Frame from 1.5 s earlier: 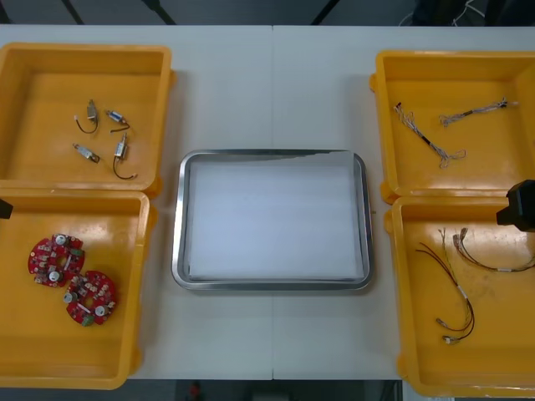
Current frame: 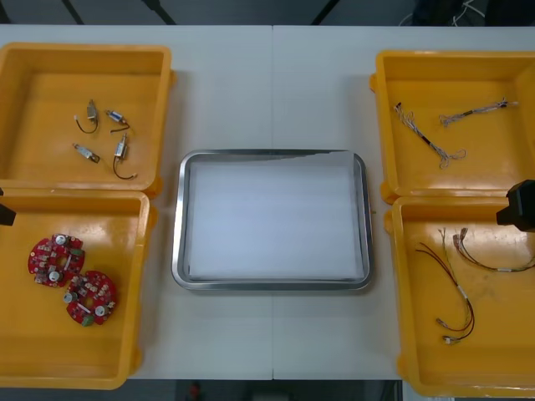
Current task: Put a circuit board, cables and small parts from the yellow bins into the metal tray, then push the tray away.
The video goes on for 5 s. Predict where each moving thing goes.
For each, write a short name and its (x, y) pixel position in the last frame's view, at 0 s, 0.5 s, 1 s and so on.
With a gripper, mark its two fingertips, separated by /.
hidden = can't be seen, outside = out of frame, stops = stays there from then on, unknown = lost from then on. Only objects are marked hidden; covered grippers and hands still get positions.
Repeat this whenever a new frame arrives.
multicoloured cable harness: (497, 255) (497, 255) (497, 255) (497, 255) (497, 255) (497, 255) (497, 255) (497, 255) (497, 256) (501, 255) (509, 251)
left gripper: (14, 219)/(2, 192) (5, 219)/(0, 193) (4, 224)/(0, 199) (13, 237)/(5, 215) (22, 258)/(33, 239) (30, 267)/(47, 248) (38, 272)/(55, 253) (47, 278)/(64, 260) (50, 280)/(66, 264) stops
right gripper: (498, 221)/(497, 215) (480, 241)/(478, 233) (493, 263)/(488, 255) (512, 271)/(508, 264) (513, 271)/(510, 262) (507, 276)/(507, 260) (504, 281)/(506, 260) (505, 279)/(506, 263) (507, 276)/(507, 266) (512, 270)/(512, 264) (524, 260)/(523, 254)

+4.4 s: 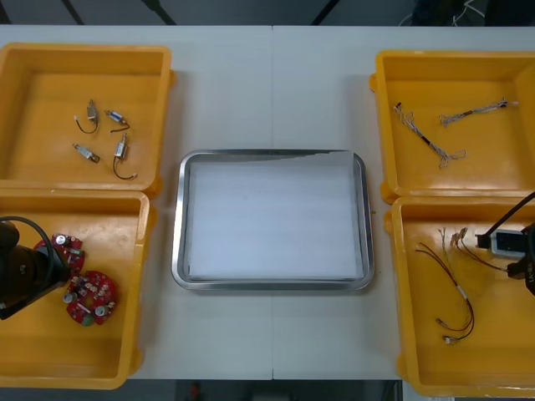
round red circuit board: (56, 260) (56, 260) (56, 260) (57, 260) (55, 260) (52, 257) (40, 260) (26, 239) (33, 227) (49, 201) (115, 191)
multicoloured cable harness: (498, 256) (509, 251) (506, 249) (498, 239) (491, 230) (482, 223) (479, 223) (482, 226) stops
left gripper: (52, 282)/(68, 267) (53, 278)/(69, 263) (54, 278)/(69, 264) (56, 276)/(67, 266) (56, 274)/(65, 266) (53, 271)/(62, 264) (41, 273)/(50, 266) (20, 254)/(28, 243) (23, 243)/(30, 232) (39, 219)/(47, 209) (110, 211)/(119, 200)
right gripper: (508, 273)/(508, 267) (524, 260)/(524, 254) (522, 257)/(521, 251) (505, 244)/(502, 238) (490, 233)/(486, 227) (479, 225)/(475, 219) (473, 224)/(469, 218) (479, 227)/(475, 222) stops

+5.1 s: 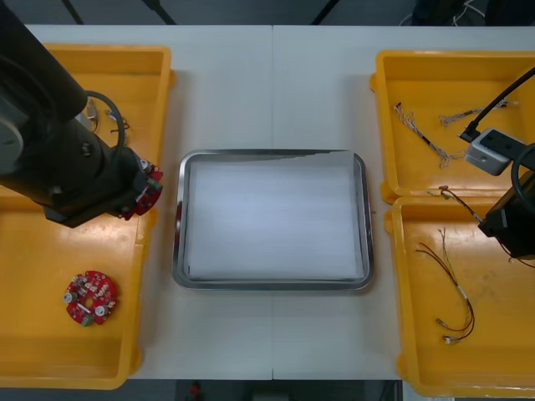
round red circuit board: (130, 190) (187, 206) hidden hidden hidden (221, 243) stops
multicoloured cable harness: (484, 227) (484, 227) (484, 227) (484, 227) (484, 227) (484, 227) (479, 226) (441, 228) (369, 228) (319, 232) (309, 242)
left gripper: (127, 210)/(136, 199) (189, 224)/(198, 214) (217, 246)/(225, 237) (224, 257)/(232, 248) (222, 261)/(237, 248) (213, 254)/(239, 235) (159, 223)/(193, 202) (73, 171)/(112, 148) (24, 143)/(58, 120) (0, 113)/(26, 92) (9, 78)/(31, 59)
right gripper: (482, 229)/(478, 223) (482, 229)/(478, 223) (482, 229)/(478, 223) (482, 229)/(478, 223) (482, 229)/(478, 223) (482, 229)/(478, 223) (476, 228)/(472, 222) (434, 230)/(432, 224) (365, 233)/(364, 226) (317, 241)/(317, 234) (306, 254)/(306, 248)

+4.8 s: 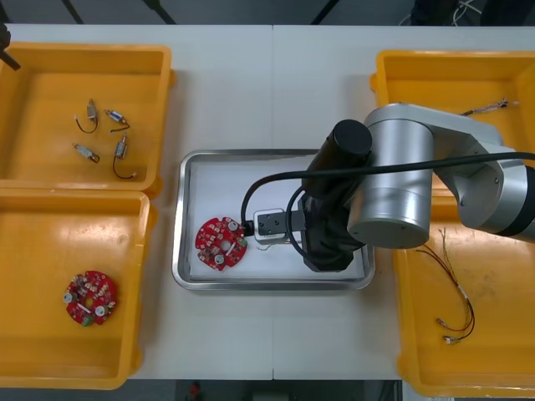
small silver motor with black wire: (89, 116) (89, 116) (89, 116) (89, 116) (89, 116) (89, 116) (89, 116) (88, 116) (78, 111) (59, 100) (88, 112)
left gripper: (0, 87)/(18, 68) (22, 64)/(51, 46) (40, 76)/(67, 64) (69, 96)/(92, 88) (77, 106)/(98, 99) (83, 115)/(102, 109) (84, 116)/(103, 110) (85, 115)/(100, 111) (77, 109)/(88, 107) (58, 98)/(70, 95) (88, 110)/(100, 106)
right gripper: (308, 251)/(308, 245) (303, 260)/(303, 254) (303, 269)/(303, 248) (317, 250)/(317, 222) (369, 217)/(373, 189) (418, 187)/(424, 159) (453, 170)/(460, 142) (476, 155)/(485, 128) (478, 136)/(488, 111) (477, 108)/(485, 86) (475, 111)/(483, 91)

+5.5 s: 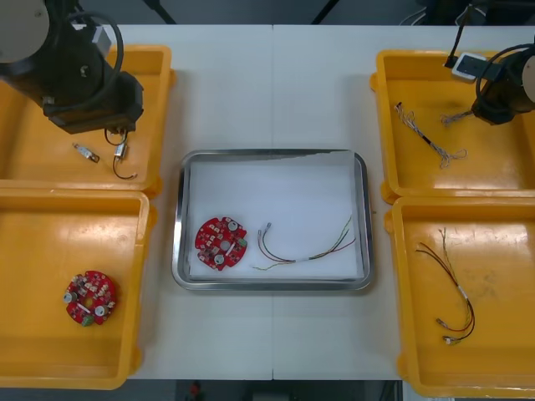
small silver motor with black wire: (117, 124) (146, 145) (175, 165) (204, 185) hidden hidden hidden (201, 187) stops
grey wire bundle: (477, 111) (477, 111) (477, 111) (477, 111) (477, 111) (477, 111) (476, 112) (472, 116) (487, 128) (487, 143) (484, 145)
left gripper: (118, 121)/(130, 118) (147, 141)/(159, 139) (175, 162)/(187, 160) (204, 182)/(215, 181) (202, 183)/(213, 183) (200, 184)/(211, 184) (199, 184)/(218, 183) (194, 187)/(223, 176) (130, 154)/(166, 145) (73, 125)/(108, 111) (40, 114)/(74, 100)
right gripper: (473, 114)/(481, 96) (469, 112)/(471, 96) (465, 111)/(462, 96) (461, 110)/(452, 96) (467, 115)/(459, 102) (473, 120)/(466, 109) (468, 119)/(464, 111) (465, 120)/(463, 114) (489, 126)/(488, 120) (486, 138)/(483, 133) (477, 147)/(481, 131)

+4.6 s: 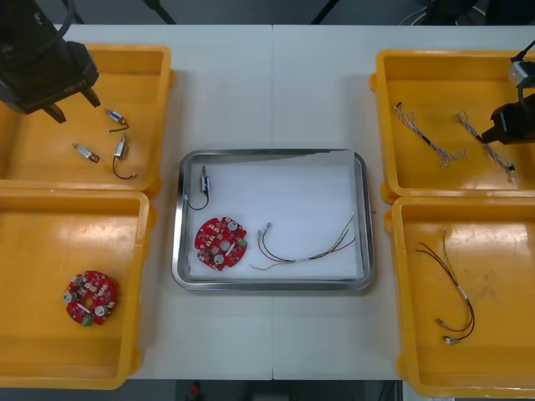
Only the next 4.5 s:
grey wire bundle: (486, 145) (484, 145) (483, 145) (483, 145) (483, 145) (483, 146) (483, 141) (483, 132) (478, 97) (436, 85)
left gripper: (63, 120)/(97, 104) (35, 113)/(68, 99) (33, 121)/(63, 104) (51, 130)/(77, 110) (61, 140)/(86, 120) (65, 149)/(89, 130) (69, 157)/(92, 138) (72, 167)/(95, 148) (81, 163)/(90, 155) (79, 163)/(89, 155)
right gripper: (483, 141)/(481, 136) (475, 148)/(481, 129) (475, 141)/(483, 120) (472, 141)/(480, 122) (466, 149)/(476, 131) (468, 149)/(475, 140) (476, 142)/(480, 137) (485, 131)/(487, 126) (480, 94)/(482, 89) (439, 84)/(441, 78)

